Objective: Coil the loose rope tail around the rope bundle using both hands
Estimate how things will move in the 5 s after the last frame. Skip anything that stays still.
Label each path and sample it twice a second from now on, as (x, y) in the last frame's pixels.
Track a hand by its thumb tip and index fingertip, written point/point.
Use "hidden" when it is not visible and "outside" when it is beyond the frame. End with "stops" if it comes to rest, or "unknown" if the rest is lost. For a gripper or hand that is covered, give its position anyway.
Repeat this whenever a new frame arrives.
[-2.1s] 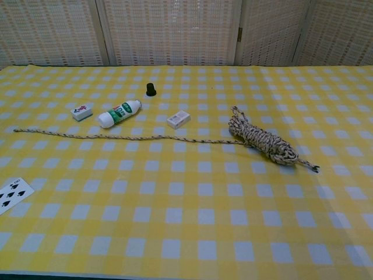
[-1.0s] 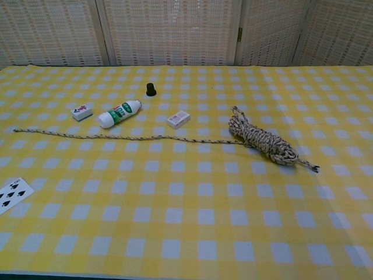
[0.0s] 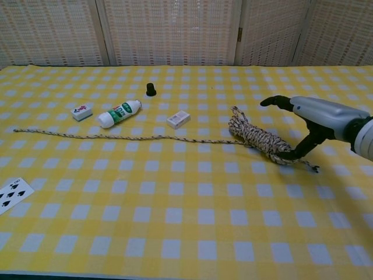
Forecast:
speckled rope bundle: (256, 138) (259, 132) (261, 131) (261, 130) (259, 125) (255, 120) (255, 104) (258, 102) stops
left robot hand: outside outside outside outside outside outside (3, 128)/(19, 99) (47, 129)/(55, 115) (57, 133)/(61, 124) (57, 135)/(61, 129) (59, 133)/(60, 130)
right robot hand: (276, 155)/(261, 104) (284, 145)/(273, 99) (281, 143)/(269, 101) (274, 142)/(267, 115) (269, 135)/(266, 117) (264, 124)/(261, 109) (268, 109)/(261, 92) (270, 107)/(262, 90) stops

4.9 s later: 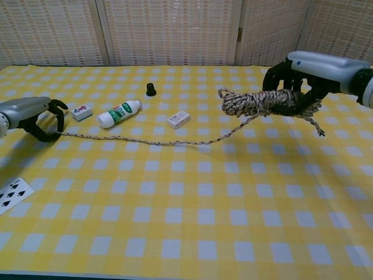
speckled rope bundle: (260, 104) (261, 95) (226, 110) (174, 135) (151, 110) (170, 58) (207, 17) (218, 11) (219, 20) (169, 80) (148, 114)
left robot hand: (59, 135)/(60, 131) (57, 126)/(58, 123) (53, 72)/(52, 67) (99, 32)/(99, 27) (130, 35)/(130, 29) (109, 57)/(109, 51) (72, 91)/(72, 86) (65, 102)/(66, 98) (67, 92)/(68, 88) (96, 66)/(97, 60) (137, 51)/(138, 46)
right robot hand: (273, 108)/(265, 92) (272, 100)/(266, 83) (240, 117)/(231, 96) (186, 142)/(181, 123) (156, 119)/(158, 99) (171, 65)/(179, 48) (206, 19)/(216, 6) (217, 9)/(226, 0) (217, 20)/(224, 0) (177, 89)/(180, 64) (156, 125)/(158, 102)

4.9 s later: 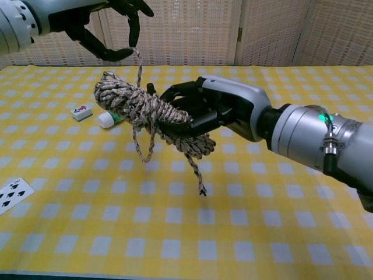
speckled rope bundle: (150, 114) (142, 117) (177, 54) (206, 17) (179, 46) (151, 87) (143, 125) (130, 142) (132, 123) (141, 88) (155, 60)
left robot hand: (132, 51)/(133, 46) (159, 51)/(160, 45) (119, 63)/(119, 58) (90, 66)/(90, 61) (90, 75)/(91, 70) (88, 83)/(94, 76) (104, 85)/(107, 81) (117, 79)/(119, 75) (121, 74)/(122, 69) (123, 70)/(124, 65) (120, 68)/(121, 60)
right robot hand: (159, 125)/(160, 101) (143, 124)/(151, 106) (177, 60)/(187, 52) (207, 12)/(217, 5) (188, 54)/(192, 31) (165, 101)/(163, 69) (154, 134)/(149, 105) (138, 151)/(136, 124) (134, 129)/(140, 108) (139, 93)/(151, 78) (155, 69)/(167, 56)

